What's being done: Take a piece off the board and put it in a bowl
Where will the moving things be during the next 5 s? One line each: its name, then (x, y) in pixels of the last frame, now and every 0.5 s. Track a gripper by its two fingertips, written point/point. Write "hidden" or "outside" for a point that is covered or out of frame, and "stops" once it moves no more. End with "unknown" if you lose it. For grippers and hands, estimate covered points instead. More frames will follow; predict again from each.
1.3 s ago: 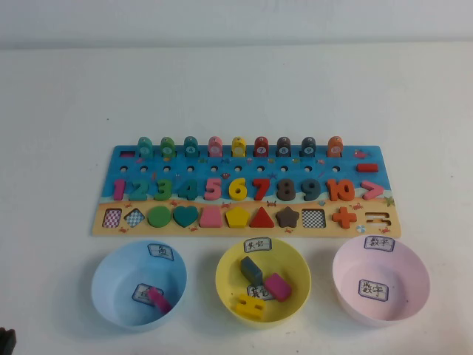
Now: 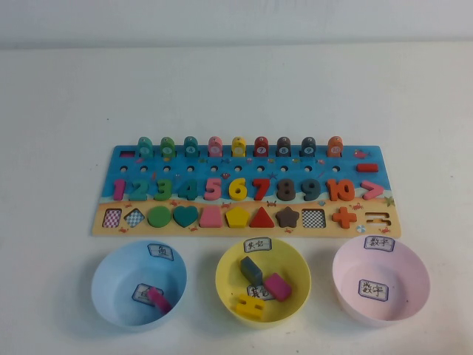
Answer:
robot's left gripper: outside (10, 268)/(10, 268) (29, 217)/(29, 217) (72, 132)/(72, 132) (126, 168)/(135, 170) (94, 178)/(115, 182) (108, 192)/(128, 195) (151, 187)/(170, 190) (154, 192)/(173, 195) (158, 193)/(169, 195) (158, 193)/(169, 195)

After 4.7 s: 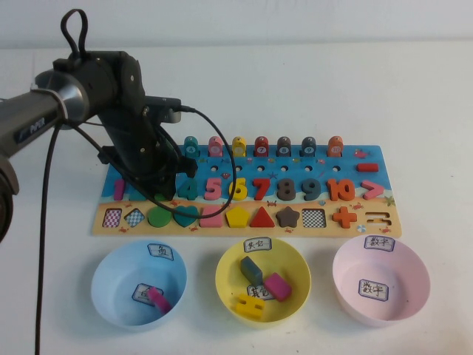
green number 3 piece: (163, 189) (163, 189) (162, 180) (161, 170) hidden hidden (363, 283) (353, 294) stops
pink bowl: (381, 280) (381, 280) (381, 280) (381, 280) (381, 280) (381, 280) (381, 280) (370, 274) stops
robot's left gripper: (158, 193)/(169, 195) (158, 193)/(169, 194) (157, 189)/(168, 191) (149, 173)/(160, 175) (259, 190)/(270, 198) (365, 258)/(374, 269) (356, 262)/(371, 279) (334, 211)/(339, 216) (210, 221)/(210, 221) (57, 322)/(58, 322) outside

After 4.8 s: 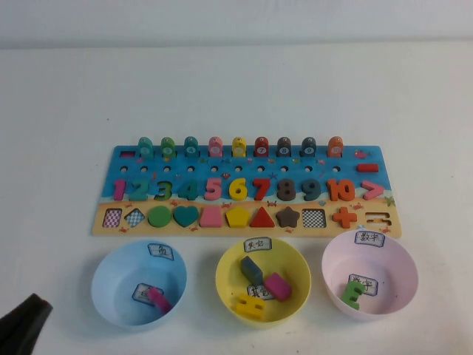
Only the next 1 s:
robot's left gripper: (42, 306)/(42, 306) outside outside

